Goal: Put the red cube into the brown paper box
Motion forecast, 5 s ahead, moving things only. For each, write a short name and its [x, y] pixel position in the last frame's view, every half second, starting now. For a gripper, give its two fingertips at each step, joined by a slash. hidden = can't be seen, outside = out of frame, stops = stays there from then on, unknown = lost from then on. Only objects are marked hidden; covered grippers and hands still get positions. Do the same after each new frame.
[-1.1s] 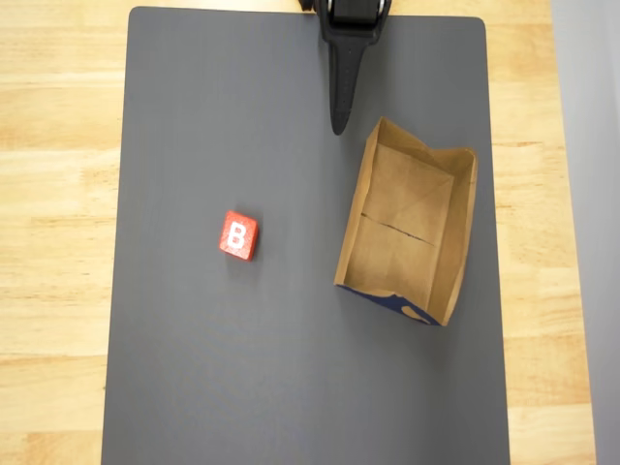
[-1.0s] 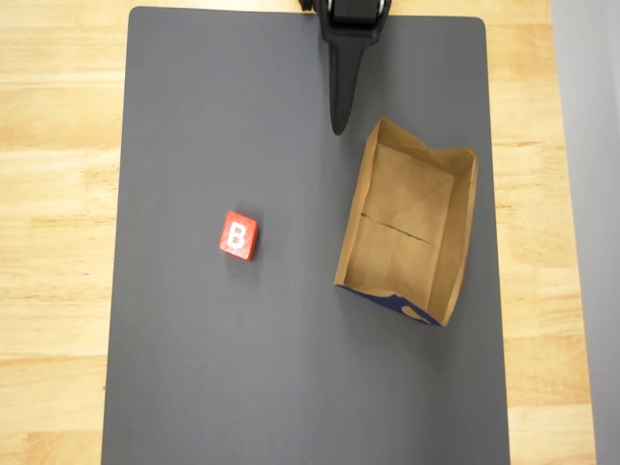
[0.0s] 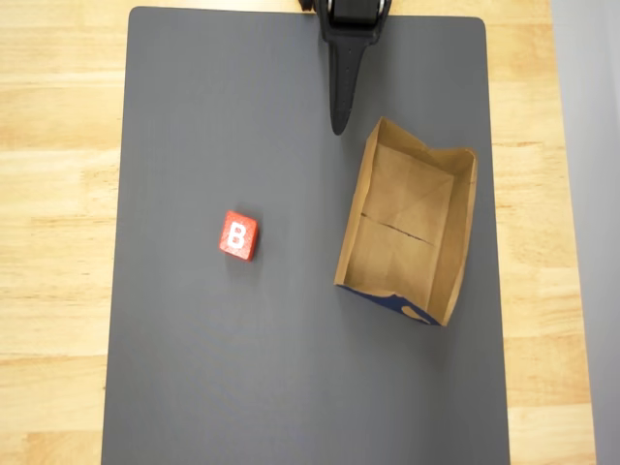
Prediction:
black robot gripper: [338, 133]/[337, 126] [338, 133]/[337, 126] [338, 133]/[337, 126] [338, 133]/[337, 126] [340, 133]/[338, 126] [341, 134]/[340, 127] [339, 133]/[337, 127] [334, 133]/[333, 126] [314, 139]/[314, 131] [270, 181]/[275, 162] [235, 238]/[245, 201]

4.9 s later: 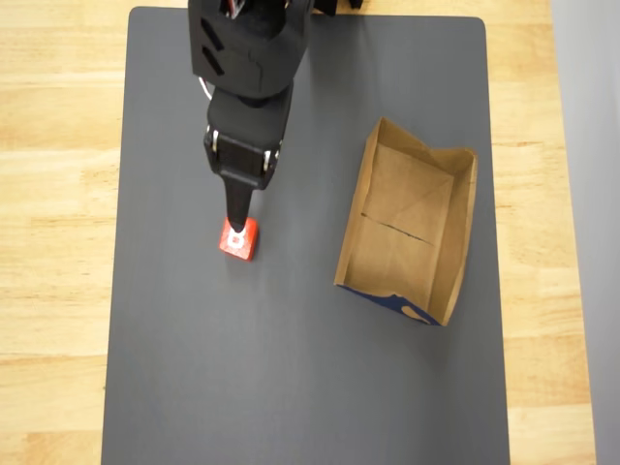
red cube: [238, 235] [238, 235] [238, 235] [236, 239] [244, 247] [341, 241] [396, 234] [401, 237] [401, 310] stops
brown paper box: [408, 224] [408, 224] [408, 224] [408, 224] [408, 224] [408, 224] [408, 224] [408, 224] [407, 253] stops
black robot gripper: [237, 231]/[247, 198] [225, 267]/[238, 215] [226, 281]/[239, 220] [223, 271]/[238, 222] [235, 271]/[245, 228] [344, 263]/[327, 214] [403, 251]/[378, 209] [408, 247]/[382, 212] [394, 241]/[366, 206] [330, 173]/[327, 164] [327, 145]/[326, 137]

